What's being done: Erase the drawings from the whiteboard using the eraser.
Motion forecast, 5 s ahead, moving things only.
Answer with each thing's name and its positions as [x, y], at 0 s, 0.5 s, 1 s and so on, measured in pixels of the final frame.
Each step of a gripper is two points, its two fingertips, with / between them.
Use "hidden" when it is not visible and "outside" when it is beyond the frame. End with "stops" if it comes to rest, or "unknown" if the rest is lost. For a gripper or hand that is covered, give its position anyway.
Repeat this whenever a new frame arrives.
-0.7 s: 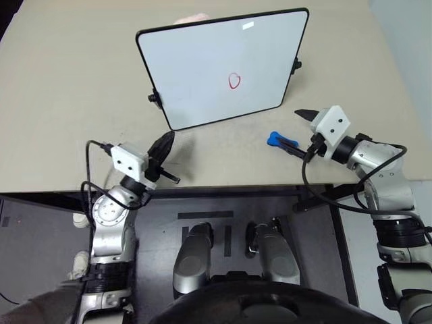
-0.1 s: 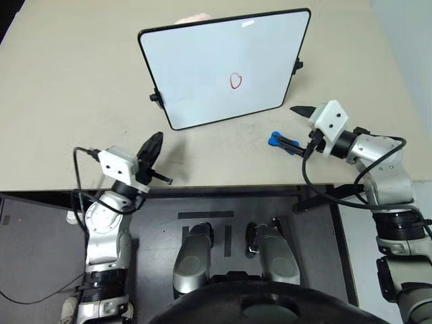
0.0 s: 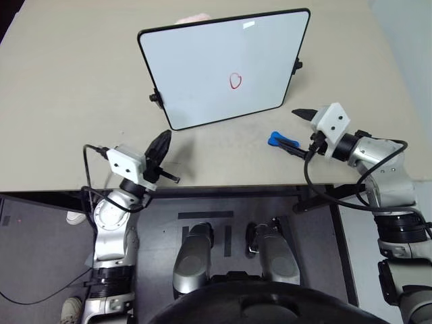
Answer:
blue bone-shaped eraser: [283, 142] [283, 142] [283, 142] [283, 142] [285, 139] [263, 106] [244, 83] [239, 82] [239, 84] [240, 86] [236, 68]
black-framed whiteboard: [223, 68] [223, 68] [223, 68] [223, 68] [223, 68] [222, 68] [219, 67] [215, 65] [213, 65] [212, 65] [209, 64]
left gripper: [168, 130]/[171, 131] [171, 131]/[174, 132] [175, 132]/[178, 134] [178, 134]/[181, 135] [181, 134]/[183, 135] [182, 132]/[185, 134] stops
right gripper: [275, 138]/[292, 111] [274, 141]/[291, 117] [273, 144]/[291, 122] [272, 147]/[290, 128] [276, 144]/[288, 133] [258, 109]/[263, 100] [240, 87]/[244, 77] [236, 85]/[239, 75] [236, 87]/[238, 77] [237, 89]/[238, 80] [232, 72]/[234, 61]

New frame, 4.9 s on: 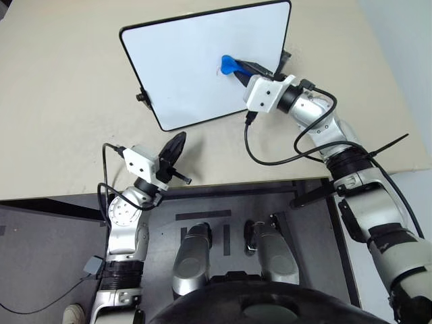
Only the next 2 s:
blue bone-shaped eraser: [236, 68] [234, 70] [231, 74] [236, 93] [267, 130]
black-framed whiteboard: [209, 64] [209, 64] [209, 64] [212, 66] [221, 66]
right gripper: [233, 72]/[235, 61] [230, 73]/[232, 62] [228, 78]/[230, 67] [233, 97]/[234, 87] [263, 133]/[265, 125]

